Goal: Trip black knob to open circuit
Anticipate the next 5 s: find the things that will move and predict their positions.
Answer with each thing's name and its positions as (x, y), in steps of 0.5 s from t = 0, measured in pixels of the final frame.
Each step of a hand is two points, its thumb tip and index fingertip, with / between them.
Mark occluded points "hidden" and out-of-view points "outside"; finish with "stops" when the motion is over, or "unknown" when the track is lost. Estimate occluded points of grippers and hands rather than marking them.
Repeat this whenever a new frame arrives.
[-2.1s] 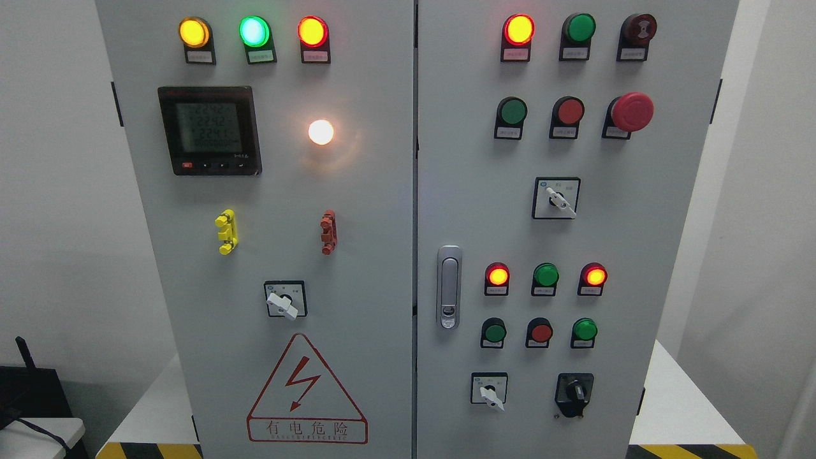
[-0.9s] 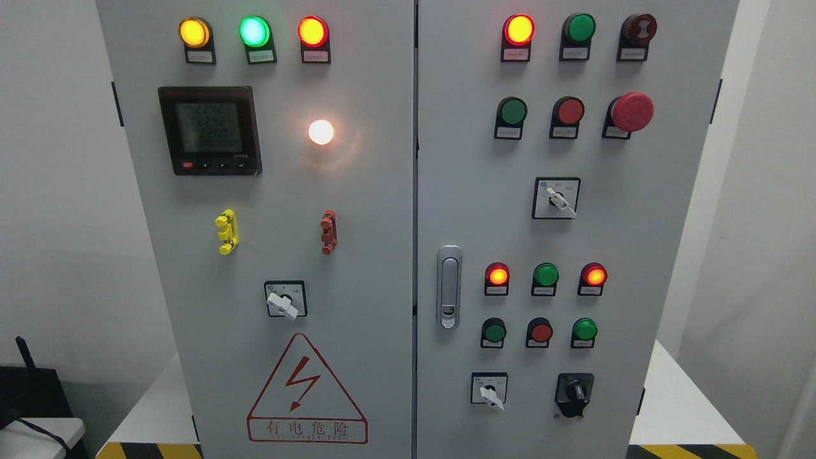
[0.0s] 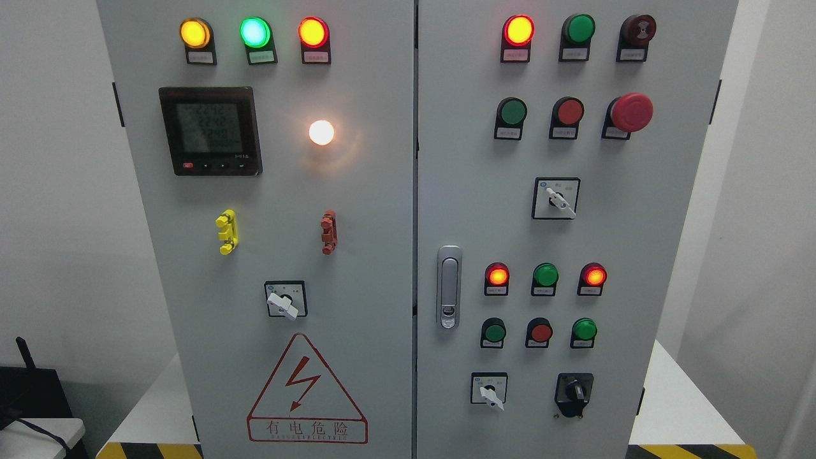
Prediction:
right robot hand: outside outside outside outside outside outside outside outside outside (584, 458)/(616, 448) (575, 445)/(602, 432)

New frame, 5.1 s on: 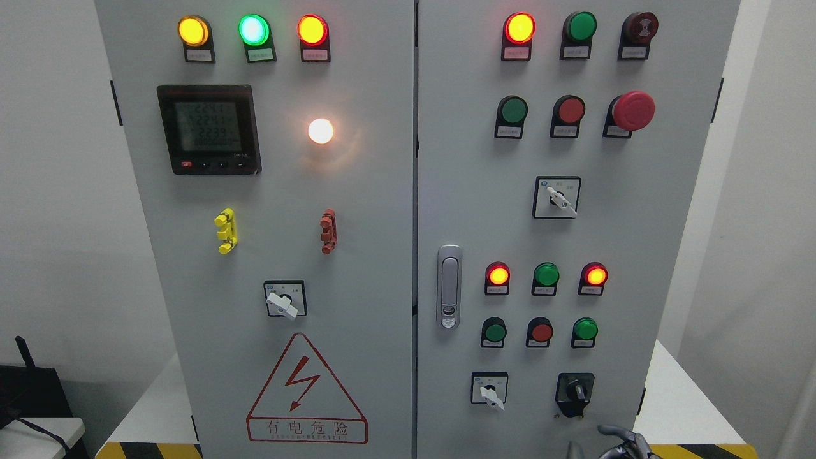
right robot hand: (573, 442)/(599, 428) (571, 435)/(597, 422) (571, 427)/(599, 416) (571, 420)/(599, 408) (569, 415)/(595, 405) (566, 413)/(590, 404) (566, 411)/(588, 404) stops

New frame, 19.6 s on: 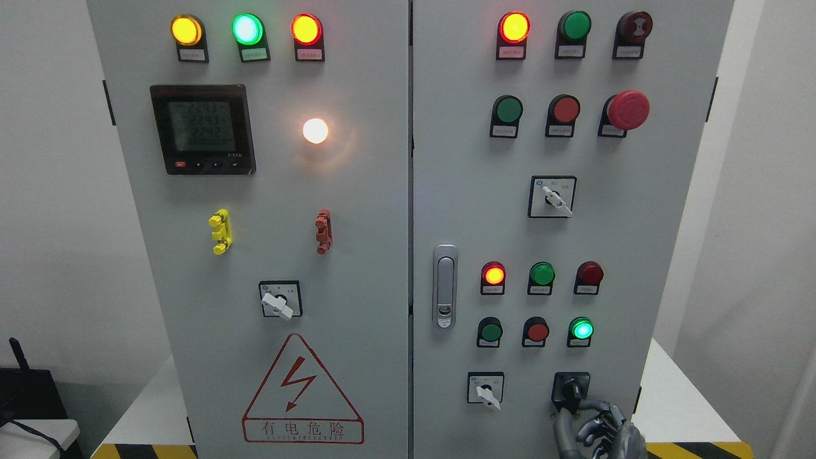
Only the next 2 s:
right robot hand: (564, 408)/(581, 404) (563, 410)/(583, 404) (564, 416)/(587, 405) (576, 438)/(603, 417) (589, 458)/(617, 445)

